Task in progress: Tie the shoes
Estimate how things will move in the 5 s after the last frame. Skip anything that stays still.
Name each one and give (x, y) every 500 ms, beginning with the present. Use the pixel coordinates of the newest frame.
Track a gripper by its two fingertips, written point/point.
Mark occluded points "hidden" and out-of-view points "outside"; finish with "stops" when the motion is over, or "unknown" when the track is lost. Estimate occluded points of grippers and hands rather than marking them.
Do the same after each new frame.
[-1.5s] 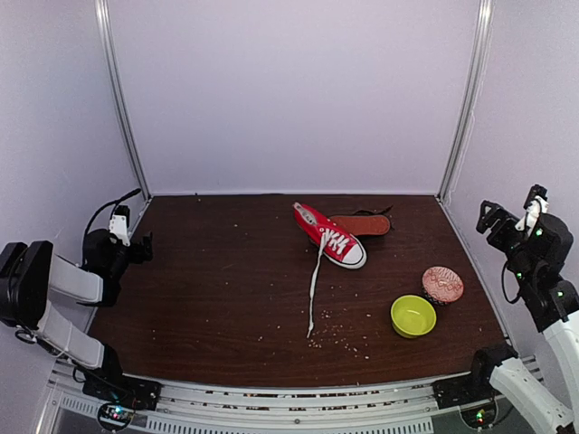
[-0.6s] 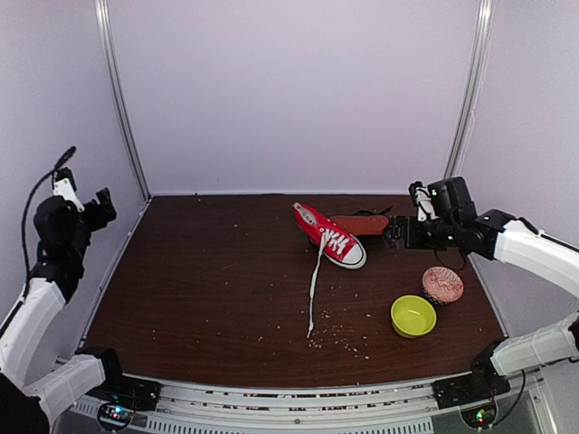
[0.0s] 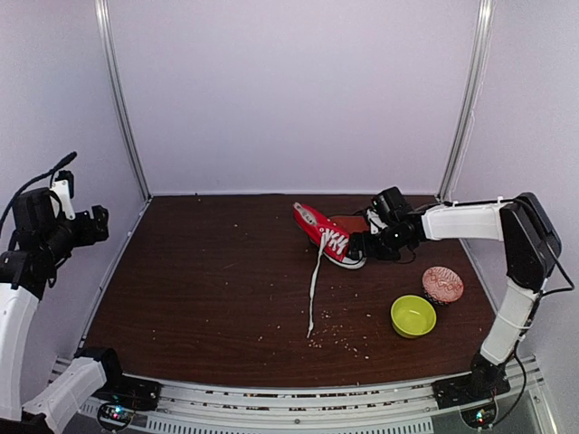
red sneaker with white laces: (329, 237) (339, 221) (349, 206) (350, 205) (313, 267) (273, 321) (274, 323) (277, 319) (278, 318) (276, 322) (274, 327)
left gripper: (103, 207)/(108, 236) (105, 210)/(110, 239) (108, 212)/(112, 241) (111, 215)/(115, 243) (117, 216)/(119, 243) (120, 217)/(122, 243) (148, 229)/(151, 239) (207, 247)/(208, 250) (247, 262)/(247, 265) (261, 275)/(261, 278) (269, 287)/(269, 290)
right gripper: (350, 237)/(347, 258) (361, 229)/(364, 248) (373, 221)/(381, 239) (379, 225)/(392, 240) (361, 283)/(376, 290) (315, 330)/(328, 321) (304, 327)/(313, 318) (316, 289)/(336, 295) (304, 320)/(319, 329) (304, 320)/(315, 331) (309, 304)/(319, 317)

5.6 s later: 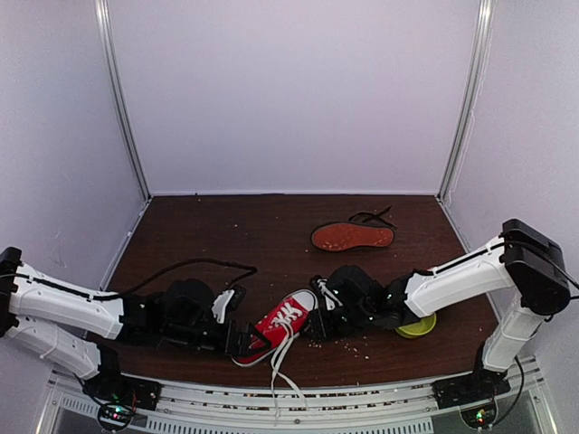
left gripper: (271, 343)/(271, 346) (271, 339)/(271, 343) (271, 334)/(271, 338) (280, 344)/(280, 347) (271, 320)/(271, 323) (267, 277)/(267, 281) (265, 278)/(265, 282) (264, 280)/(264, 283) (277, 291)/(272, 298) (294, 308)/(282, 319) (289, 316)/(276, 327)
right gripper: (300, 331)/(311, 338) (296, 320)/(305, 330) (303, 339)/(313, 347) (282, 347)/(290, 355) (300, 332)/(310, 341) (298, 339)/(308, 348) (298, 333)/(307, 342) (298, 323)/(305, 331) (306, 331)/(310, 337) (312, 359)/(319, 367) (317, 344)/(324, 351)

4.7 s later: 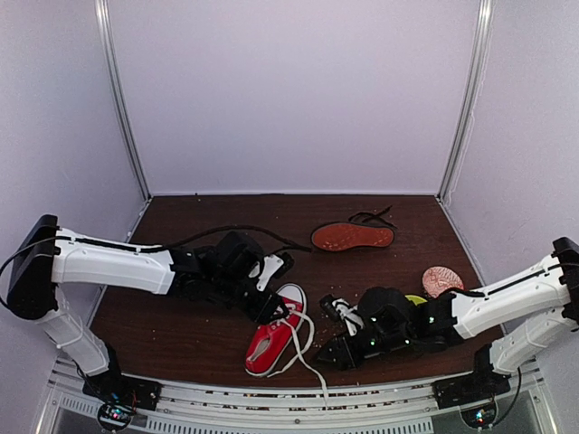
left gripper: (290, 311)/(277, 322) (289, 318)/(276, 329) (290, 313)/(277, 325) (294, 306)/(283, 316) (297, 299)/(290, 307) (290, 298)/(284, 306) (285, 300)/(280, 308) (280, 303)/(275, 309) (267, 292)/(263, 299) (269, 294)/(265, 300) (282, 302)/(274, 310)
right gripper: (314, 357)/(321, 364) (318, 337)/(326, 345) (309, 338)/(314, 346) (315, 332)/(320, 339) (322, 327)/(326, 331) (318, 355)/(323, 362) (315, 364)/(324, 376) (313, 373)/(324, 390) (328, 344)/(334, 350) (319, 273)/(322, 277) (311, 251)/(313, 255)

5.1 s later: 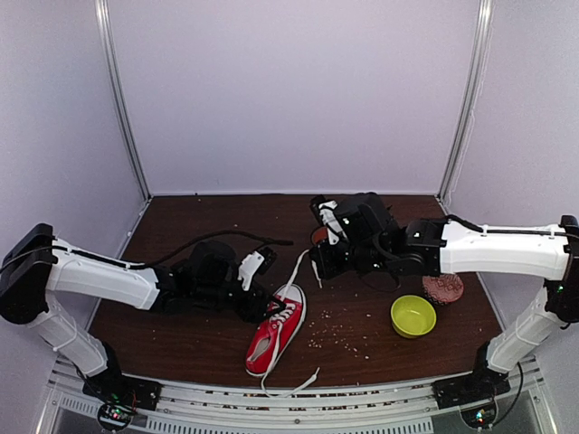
left gripper: (286, 305)/(277, 313) (289, 298)/(280, 307) (280, 296)/(277, 299) (276, 296)/(275, 298) (273, 298)/(273, 301) (273, 299)/(272, 302) (275, 303)/(274, 306) (281, 306)/(281, 309) (289, 303)/(285, 308) (296, 302)/(292, 308) (301, 298)/(298, 303)
right gripper: (309, 250)/(312, 255) (311, 252)/(314, 256) (321, 307)/(329, 316) (298, 371)/(309, 379) (290, 396)/(300, 402) (293, 394)/(297, 398) (309, 359)/(312, 363) (344, 297)/(347, 300) (330, 248)/(333, 252) (323, 238)/(326, 241) (320, 237)/(322, 241)

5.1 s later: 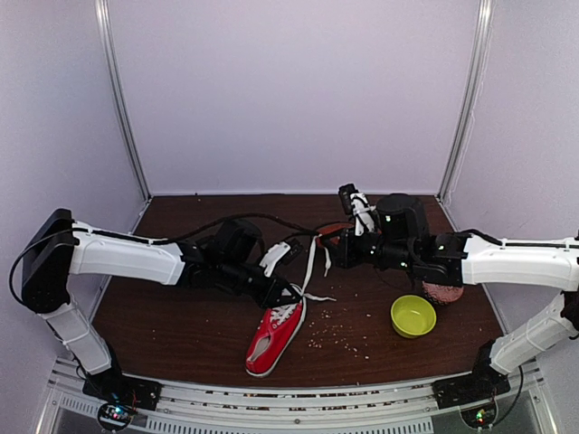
left gripper: (301, 297)/(299, 302) (302, 298)/(299, 303) (300, 297)/(297, 301) (292, 301)/(289, 304) (287, 295)/(285, 298) (287, 294)/(285, 297) (287, 293)/(286, 297) (286, 293)/(284, 297) (284, 299)/(282, 302) (274, 305)/(272, 308) (271, 310)/(269, 313)
right gripper: (319, 237)/(322, 241) (318, 237)/(321, 241) (310, 242)/(313, 245) (278, 248)/(281, 253) (308, 255)/(314, 263) (317, 294)/(323, 301) (310, 302)/(317, 309) (317, 302)/(320, 306) (291, 318)/(295, 321) (276, 318)/(280, 322) (269, 313)/(274, 317)

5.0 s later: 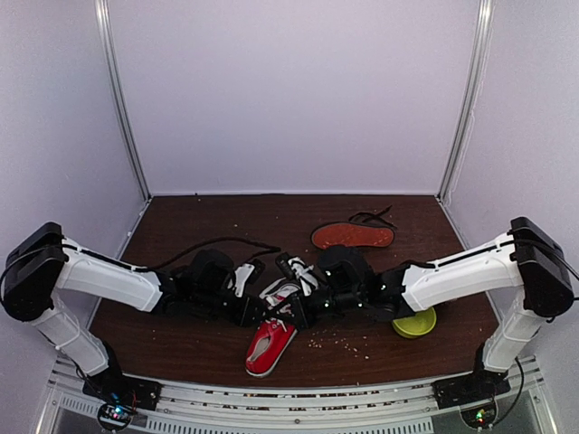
left gripper: (271, 310)/(270, 314) (269, 305)/(267, 308) (270, 307)/(268, 309) (276, 315)/(274, 319) (273, 317)/(271, 320) (272, 318)/(270, 322) (280, 317)/(277, 322) (284, 318)/(282, 323) (287, 320)/(284, 326) (285, 317)/(282, 322) (279, 309)/(277, 313)
right gripper: (270, 313)/(274, 317) (266, 312)/(271, 317) (271, 313)/(276, 320) (273, 314)/(278, 321) (274, 315)/(278, 323) (275, 316)/(279, 324) (280, 316)/(284, 323) (284, 318)/(287, 325) (286, 323)/(289, 329) (287, 326)/(290, 332) (286, 329)/(289, 334)

